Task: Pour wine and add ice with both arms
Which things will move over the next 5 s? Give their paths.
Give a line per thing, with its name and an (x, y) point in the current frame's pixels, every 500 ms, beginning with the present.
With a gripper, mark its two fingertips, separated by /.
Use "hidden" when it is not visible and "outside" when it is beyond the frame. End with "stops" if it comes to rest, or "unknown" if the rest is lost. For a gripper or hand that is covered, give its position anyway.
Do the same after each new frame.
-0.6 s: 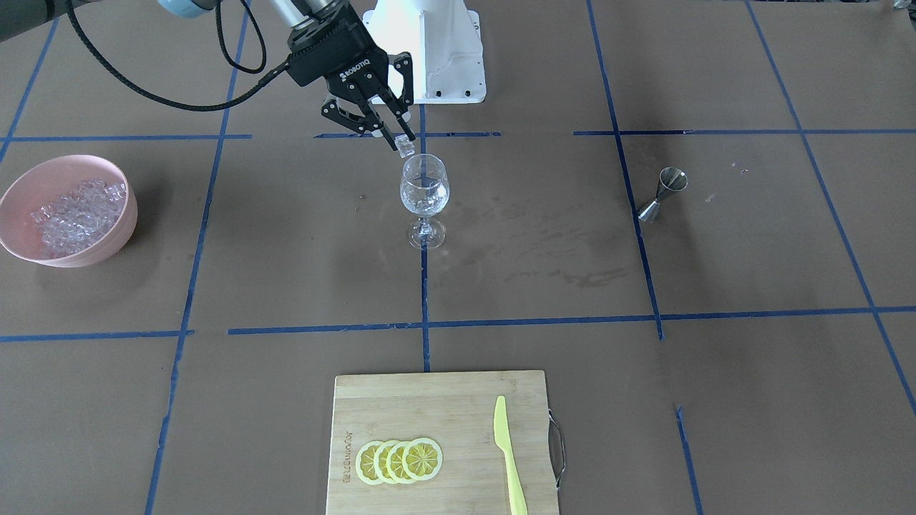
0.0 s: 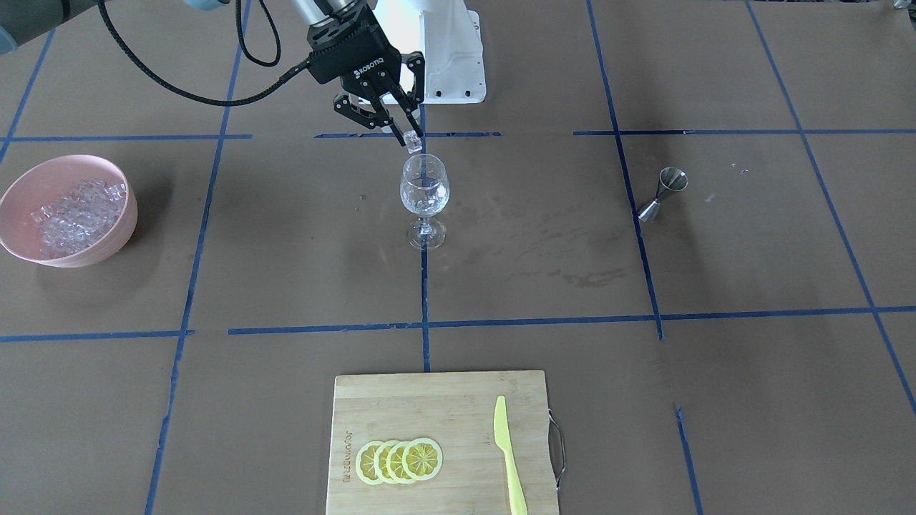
clear ice cube: (412, 142) (417, 164) (422, 187) stops
robot's right gripper: (423, 135)/(410, 143) (429, 134)/(416, 141) (444, 123)/(403, 145) (440, 120)/(383, 145) (349, 164)/(286, 181) (183, 223)/(112, 245) (17, 240)/outside outside outside stops

